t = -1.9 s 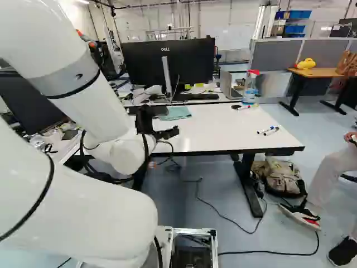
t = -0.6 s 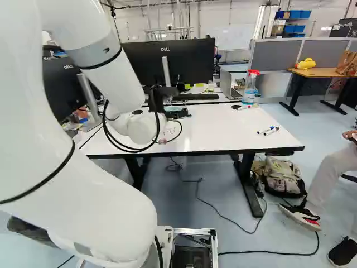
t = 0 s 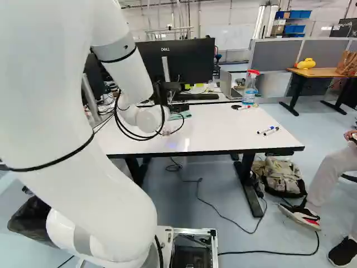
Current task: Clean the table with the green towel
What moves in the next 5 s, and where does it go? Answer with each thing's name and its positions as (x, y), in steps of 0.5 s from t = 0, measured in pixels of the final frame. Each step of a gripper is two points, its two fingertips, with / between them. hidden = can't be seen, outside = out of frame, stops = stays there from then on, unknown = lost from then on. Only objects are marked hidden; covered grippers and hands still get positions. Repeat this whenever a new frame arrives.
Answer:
robot's right gripper: (166, 106)/(188, 106) (167, 102)/(188, 102) (169, 99)/(189, 99) (170, 99)/(189, 99) (171, 102)/(189, 102) (172, 108)/(190, 108) (172, 114)/(189, 114) (175, 114)/(187, 115) (180, 114)/(182, 114) (180, 110)/(182, 110) (179, 105)/(181, 105)

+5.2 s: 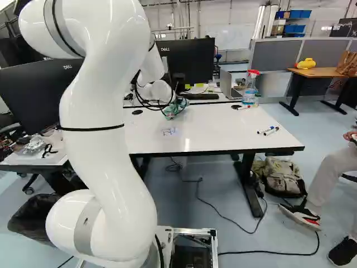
green towel: (176, 108) (175, 108) (172, 112) (168, 115) (164, 119) (160, 123) (159, 127) (158, 130) (158, 132) stops
robot's right gripper: (179, 103)/(181, 103) (178, 103)/(180, 104) (174, 107)/(176, 107) (170, 110)/(172, 110) (166, 114)/(168, 114) (162, 117)/(164, 117) (161, 120)/(163, 120) (161, 125)/(163, 125) (160, 130)/(163, 130) (160, 132)/(163, 132) (161, 136)/(164, 136)

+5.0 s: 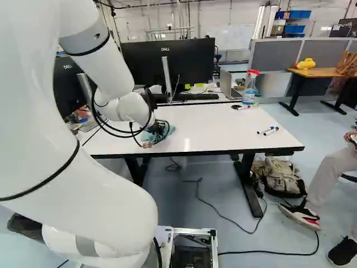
green towel: (157, 133) (158, 133) (162, 132) (167, 130) (172, 128) (171, 126) (167, 127) (163, 129) (158, 132) (156, 134) (161, 133)
robot's right gripper: (161, 136)/(164, 136) (161, 136)/(164, 136) (170, 133)/(172, 134) (179, 131)/(181, 131) (183, 127)/(186, 128) (182, 124)/(184, 124) (174, 124)/(177, 124) (168, 127)/(170, 127) (163, 132)/(165, 132) (164, 135)/(166, 135) (172, 133)/(174, 133)

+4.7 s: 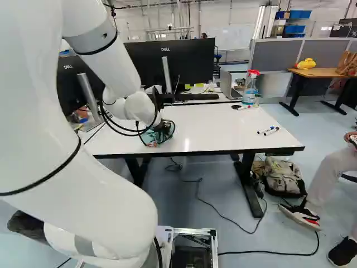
green towel: (158, 133) (163, 132) (165, 129) (165, 127) (160, 128) (156, 130) (152, 133) (153, 135) (156, 135) (165, 134) (175, 133)
robot's right gripper: (167, 135)/(170, 135) (174, 131)/(176, 131) (176, 126)/(178, 126) (174, 123)/(176, 123) (167, 125)/(170, 125) (162, 129)/(164, 129) (159, 134)/(162, 134) (160, 137)/(163, 137) (167, 132)/(169, 132) (176, 129)/(178, 129) (185, 127)/(188, 127)

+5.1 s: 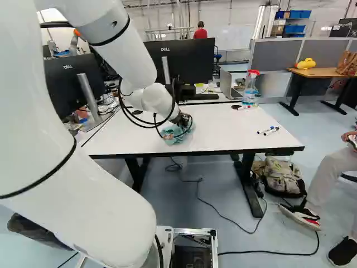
green towel: (177, 132) (177, 132) (174, 128) (167, 124) (159, 122) (151, 122) (144, 121) (136, 121) (129, 121) (123, 122) (123, 123)
robot's right gripper: (186, 127)/(188, 127) (186, 126)/(188, 127) (178, 120)/(181, 120) (169, 115)/(172, 115) (161, 114)/(163, 114) (153, 114)/(155, 113) (145, 113)/(148, 112) (137, 112)/(140, 112) (129, 113)/(132, 112) (124, 113)/(127, 112) (125, 116)/(127, 115)

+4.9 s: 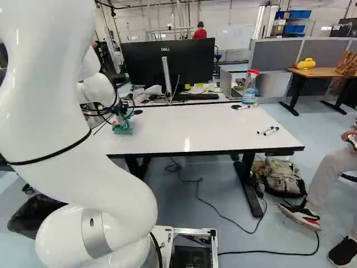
green towel: (123, 123) (124, 124) (124, 126) (124, 127) (124, 127) (128, 126) (130, 124) (128, 123) (126, 122) (121, 126) (116, 129)
robot's right gripper: (125, 115)/(127, 114) (126, 120)/(129, 120) (128, 125)/(130, 125) (128, 127)/(131, 126) (130, 127)/(132, 127) (136, 124)/(139, 124) (139, 121)/(141, 120) (139, 118)/(141, 117) (132, 119)/(134, 119) (125, 123)/(127, 122) (121, 127)/(124, 126)

